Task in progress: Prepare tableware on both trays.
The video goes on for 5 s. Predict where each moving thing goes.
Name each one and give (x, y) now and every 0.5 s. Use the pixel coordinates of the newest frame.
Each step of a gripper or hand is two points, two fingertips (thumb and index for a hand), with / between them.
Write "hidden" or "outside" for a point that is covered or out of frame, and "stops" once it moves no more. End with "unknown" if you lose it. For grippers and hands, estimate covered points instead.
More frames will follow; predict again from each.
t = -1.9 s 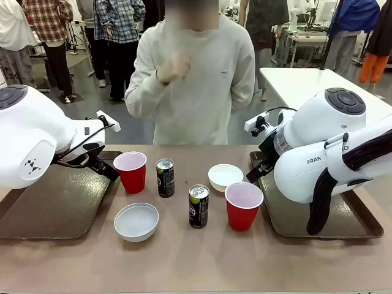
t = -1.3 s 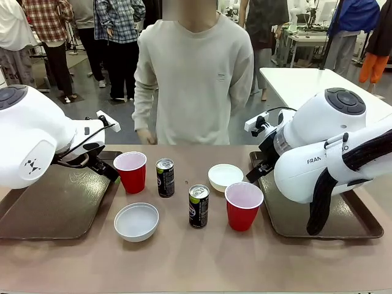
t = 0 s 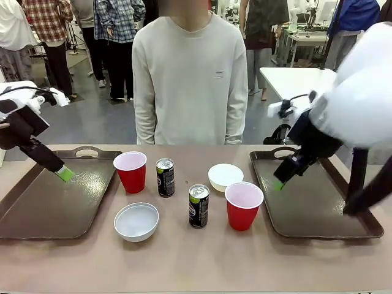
black soda can: (198, 206) (198, 206) (198, 206) (198, 206) (198, 206) (198, 206) (198, 206) (198, 206) (197, 200) (255, 135) (305, 162)
hand on the right: outside outside outside outside outside (213, 120)/(213, 128) (202, 151)/(210, 159) (189, 190)/(207, 197) (187, 194)/(200, 206) (246, 129)/(257, 134) (296, 162)/(317, 164)
robot's left gripper: (69, 178)/(55, 167) (29, 163)/(42, 171) outside/(9, 167) outside outside outside (14, 143)/(5, 154) (66, 128)/(44, 125) (106, 170)/(83, 158) (106, 169)/(83, 157) (120, 194)/(89, 186)
robot's right gripper: (298, 174)/(276, 187) (333, 168)/(336, 161) (360, 191)/(370, 174) (372, 184)/(378, 167) (374, 179)/(380, 162) stops

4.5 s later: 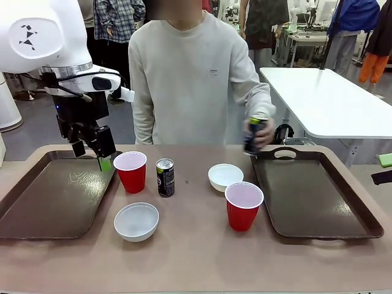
black soda can: (255, 135) (305, 162) (304, 165) stops
red plastic cup: (131, 172) (131, 172) (131, 172) (131, 172) (131, 172) (131, 172) (130, 173) (132, 166) (150, 120) (175, 75) (166, 88)
white bowl: (137, 222) (137, 222) (137, 222) (137, 222) (137, 222) (137, 222) (139, 223) (131, 223) (98, 219) (80, 233) (80, 232)
hand on the left: outside outside outside outside outside (141, 133)/(134, 139) (140, 150)/(124, 159) (147, 166)/(123, 173) (162, 122)/(146, 137) (191, 84)/(182, 93) (180, 94)/(168, 103)
hand on the right: (246, 129)/(257, 134) (296, 162)/(317, 164) outside outside outside outside outside outside outside outside outside
robot's left gripper: (106, 169)/(83, 157) (120, 194)/(89, 186) (136, 206)/(102, 203) (144, 219)/(113, 217) (139, 219)/(119, 218) (135, 221)/(118, 219) (123, 224)/(119, 223) (118, 222)/(117, 222) (72, 219)/(70, 219) (58, 231)/(56, 231) (58, 230)/(57, 230)

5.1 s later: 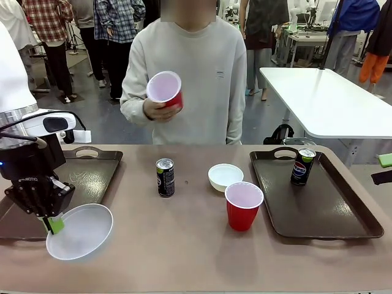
red plastic cup: (165, 91) (77, 141) (74, 148) (70, 155) (67, 162) stops
white bowl: (80, 232) (86, 219) (81, 216) (77, 212) (72, 208) stops
hand on the left: (178, 96)/(165, 105) (94, 137)/(64, 142) outside outside outside outside outside outside outside outside outside
robot's left gripper: (58, 230)/(57, 230) (64, 220)/(62, 219) (60, 213)/(58, 213) (48, 210)/(46, 210) (51, 210)/(50, 210) (54, 205)/(46, 205) (60, 203)/(43, 204) (68, 193)/(35, 197) (63, 170)/(45, 190) (27, 161)/(21, 190) (28, 128)/(31, 161)

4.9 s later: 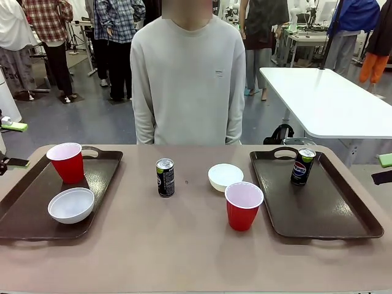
red plastic cup: (243, 205) (243, 205) (243, 205) (243, 205) (241, 200) (221, 140) (195, 61) (202, 80) (234, 120) (273, 153) (281, 160)
hand on the right: outside outside (219, 137)/(221, 146) (227, 163)/(244, 174) (228, 193)/(260, 206) (208, 141)/(236, 149) (180, 70)/(212, 72) (191, 85)/(216, 87) (222, 118)/(243, 122) (255, 148)/(282, 150) (269, 142)/(286, 137)
robot's right gripper: (374, 180)/(380, 162) (374, 180)/(380, 162) (371, 149)/(353, 140) (324, 162)/(297, 161) (358, 170)/(328, 169) outside outside outside outside/(380, 197) outside outside

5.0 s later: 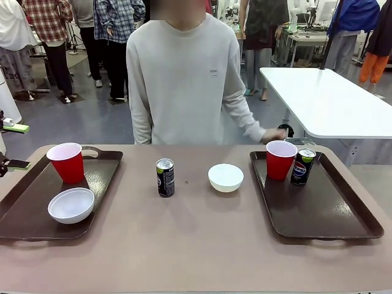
black soda can: (165, 178) (165, 178) (165, 178) (165, 178) (165, 178) (165, 178) (165, 178) (169, 169) (178, 123) (185, 84) (157, 101)
hand on the left: outside outside outside outside outside (160, 134)/(157, 140) (176, 164)/(153, 180) (179, 164)/(168, 172) (177, 111)/(192, 124) (178, 73)/(198, 84) (153, 95)/(167, 102)
robot's right gripper: outside outside (343, 160)/(318, 173) (331, 158)/(301, 167) (283, 152)/(249, 150) (253, 149)/(222, 147) (260, 152)/(230, 151) (257, 161)/(229, 157) (248, 170)/(222, 169) (242, 176)/(231, 176) (236, 178)/(233, 178)

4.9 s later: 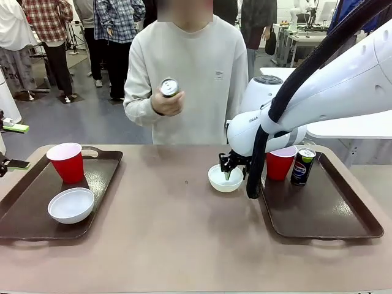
black soda can: (170, 91) (108, 139) (99, 155) stops
white bowl: (225, 178) (220, 178) (230, 177) (267, 178) (302, 180) (301, 187) (297, 202) (296, 208) stops
hand on the left: (162, 85)/(184, 94) (119, 135)/(99, 136) (106, 152)/(88, 153) (113, 149)/(85, 153) outside outside outside outside outside outside outside
robot's right gripper: (241, 178)/(228, 178) (236, 177)/(234, 177) (245, 175)/(244, 175) (286, 176)/(285, 176) (324, 180)/(322, 180) (317, 185)/(316, 185) (321, 199)/(300, 201) (328, 190)/(306, 192) (357, 181)/(326, 182) (351, 183)/(320, 184) (351, 183)/(320, 184)

